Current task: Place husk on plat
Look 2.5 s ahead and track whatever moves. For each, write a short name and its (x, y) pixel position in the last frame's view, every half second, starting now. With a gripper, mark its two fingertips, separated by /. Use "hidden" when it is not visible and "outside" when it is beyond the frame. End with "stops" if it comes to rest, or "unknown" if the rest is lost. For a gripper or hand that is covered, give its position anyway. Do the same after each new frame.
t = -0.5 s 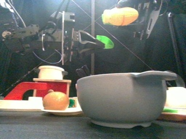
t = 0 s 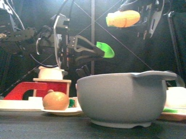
green corn husk: (105, 50) (133, 48) (160, 63) (161, 78) (162, 94) (163, 106)
yellow toy corn cob: (123, 19) (134, 44) (135, 46) (136, 47) (137, 48) (137, 48)
left gripper: (104, 53)/(102, 55) (131, 51)/(128, 55) (158, 61)/(155, 64) (161, 69)/(152, 74) (164, 78)/(149, 84) (167, 84)/(147, 92)
right gripper: (119, 11)/(122, 21) (128, 39)/(131, 48) (131, 41)/(134, 50) (132, 42)/(135, 51) (133, 43)/(136, 52) (134, 43)/(136, 52)

